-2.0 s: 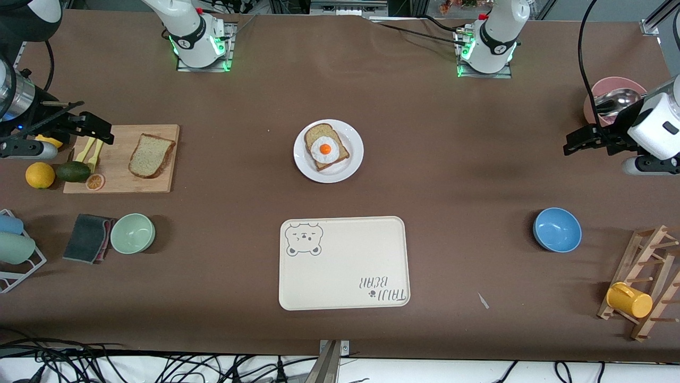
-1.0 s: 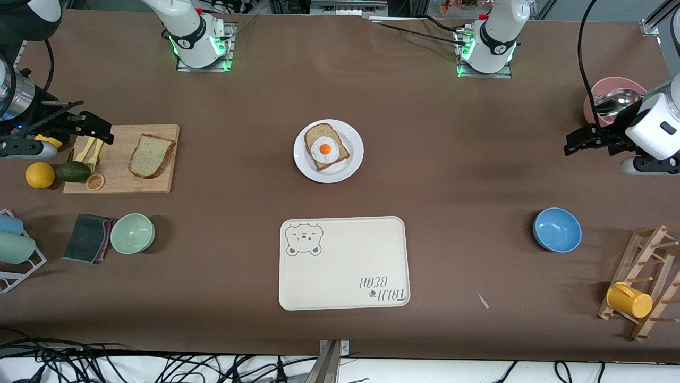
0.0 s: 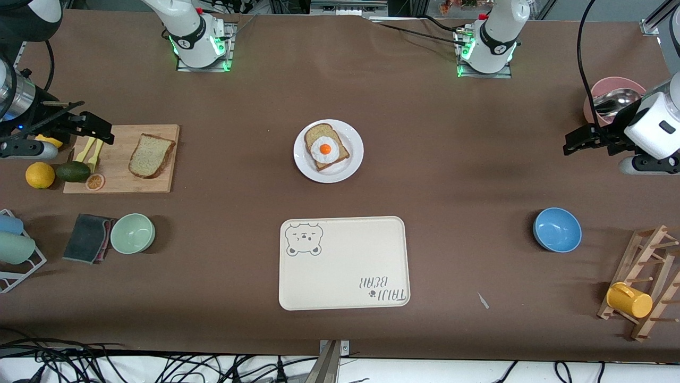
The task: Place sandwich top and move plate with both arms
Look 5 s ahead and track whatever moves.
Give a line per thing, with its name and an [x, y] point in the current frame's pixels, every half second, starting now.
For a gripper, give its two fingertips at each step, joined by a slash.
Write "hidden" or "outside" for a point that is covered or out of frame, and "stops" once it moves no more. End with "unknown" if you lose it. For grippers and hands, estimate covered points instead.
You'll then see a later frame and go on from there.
robot's right gripper: [70, 139]/[110, 140] [70, 139]/[110, 140] [88, 154]/[125, 155] [126, 174]/[159, 174] [144, 171]/[174, 170] [151, 167]/[181, 165] [164, 156]/[193, 157] [157, 150]/[186, 155] [154, 147]/[182, 150] [153, 144]/[175, 147] [154, 144]/[173, 147]

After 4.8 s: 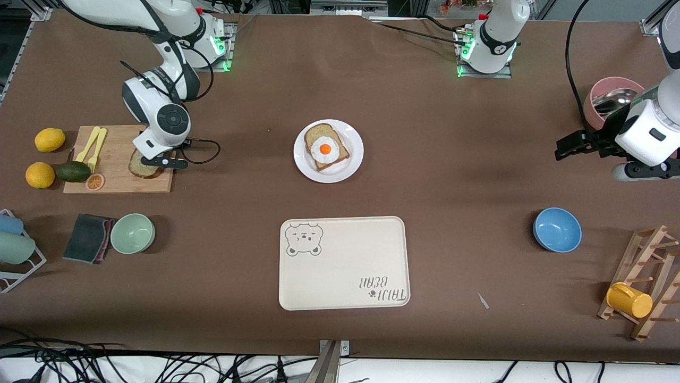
plain bread slice: [152, 155] [149, 156] [148, 157] [148, 157] [152, 163] [192, 166] [265, 159] [307, 154] [320, 151] stops
robot's left gripper: [558, 156]/[598, 154] [558, 156]/[599, 154] [559, 156]/[599, 154] [559, 157]/[599, 154] [559, 159]/[600, 156] [557, 156]/[597, 153] [561, 156]/[601, 153] [570, 157]/[610, 153] [576, 157]/[616, 153] stops
robot's right gripper: [153, 143]/[174, 146] [158, 146]/[169, 148] [160, 147]/[166, 148] [161, 147]/[162, 148] [167, 150]/[169, 150] [202, 151]/[203, 151] [281, 136]/[283, 136] [321, 129]/[323, 129] [329, 131]/[330, 131] stops

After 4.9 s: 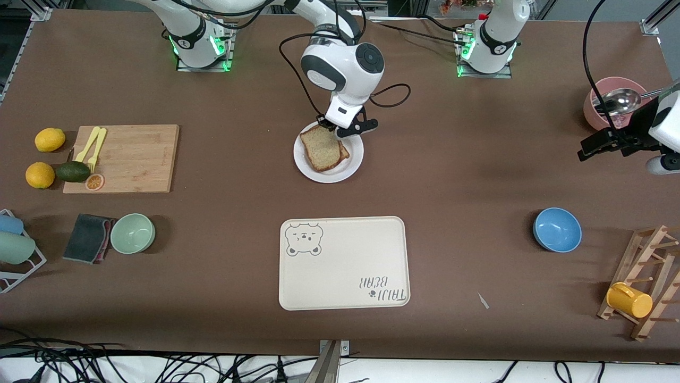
robot's left gripper: [581, 157]/[621, 153] [580, 157]/[620, 153] [580, 157]/[620, 153] [580, 157]/[620, 153] [574, 158]/[613, 155] [572, 159]/[612, 155] [581, 159]/[620, 155] [556, 169]/[593, 165] [505, 181]/[536, 178] [466, 179]/[493, 176] [442, 171]/[465, 172]
robot's right gripper: [330, 128]/[331, 128] [327, 129]/[333, 128] [310, 145]/[338, 142] [268, 172]/[301, 174] [227, 182]/[263, 187] [170, 180]/[207, 186] [100, 157]/[138, 166] [53, 136]/[89, 145] [42, 132]/[79, 140] [29, 128]/[66, 136] [28, 128]/[67, 136]

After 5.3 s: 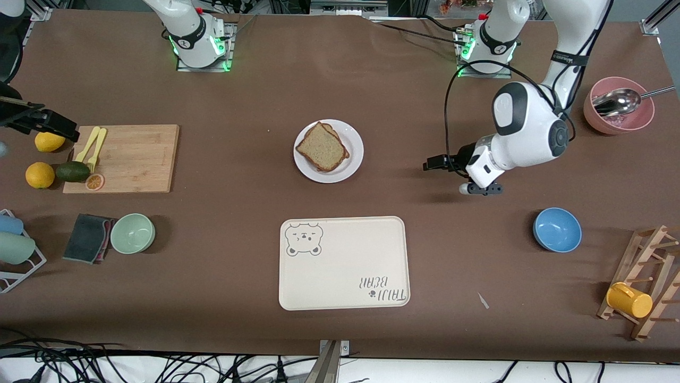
robot's left gripper: [424, 167]/[446, 169] [432, 178]/[455, 178] [423, 169]/[445, 169] [388, 144]/[407, 148] [367, 142]/[384, 146] [362, 146]/[377, 149] [352, 151]/[366, 153] [350, 150]/[364, 153] [347, 146]/[355, 148] [349, 147]/[350, 147] [347, 150]/[348, 150]
robot's right gripper: [33, 130]/[76, 137] [50, 138]/[88, 143] [49, 138]/[88, 144] [47, 142]/[86, 148] [44, 146]/[83, 152] [42, 150]/[81, 156] [44, 150]/[83, 155] [47, 149]/[88, 154] [50, 144]/[91, 149] [52, 143]/[93, 147] [58, 147]/[99, 151]

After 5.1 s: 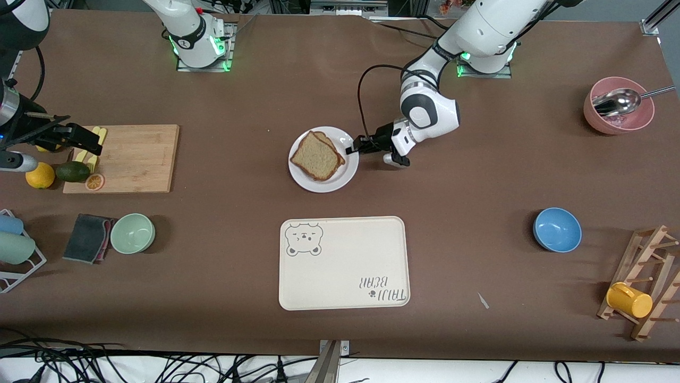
plain bread slice: [316, 156] [314, 183] [323, 229] [324, 239] [323, 248] [323, 256] [326, 260] stops
white plate: [323, 160] [322, 185] [331, 228] [331, 239] [331, 247] [330, 256] stops
bread slice with fried egg: [321, 155] [320, 181] [328, 224] [328, 234] [328, 243] [327, 251] stops
robot's left gripper: [346, 152]/[347, 152] [344, 173]/[345, 173] [351, 211]/[352, 211] [361, 244]/[361, 243] [355, 244]/[355, 244] [349, 239]/[350, 239] [352, 246]/[358, 244] [358, 249]/[368, 247] [363, 224]/[376, 224] [378, 194]/[394, 200] [397, 183]/[415, 189]
robot's right gripper: [57, 147]/[98, 151] [68, 149]/[107, 151] [68, 149]/[107, 152] [69, 151]/[109, 154] [72, 152]/[112, 154] stops

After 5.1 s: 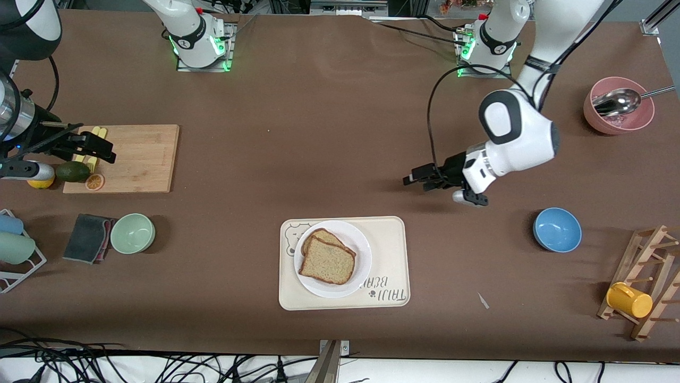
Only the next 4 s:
robot's left gripper: [404, 183]/[422, 188] [466, 178]/[492, 181] [529, 164]/[562, 163] [568, 151]/[607, 148] [576, 142]/[617, 137] [579, 151]/[620, 144] [584, 154]/[625, 147] stops

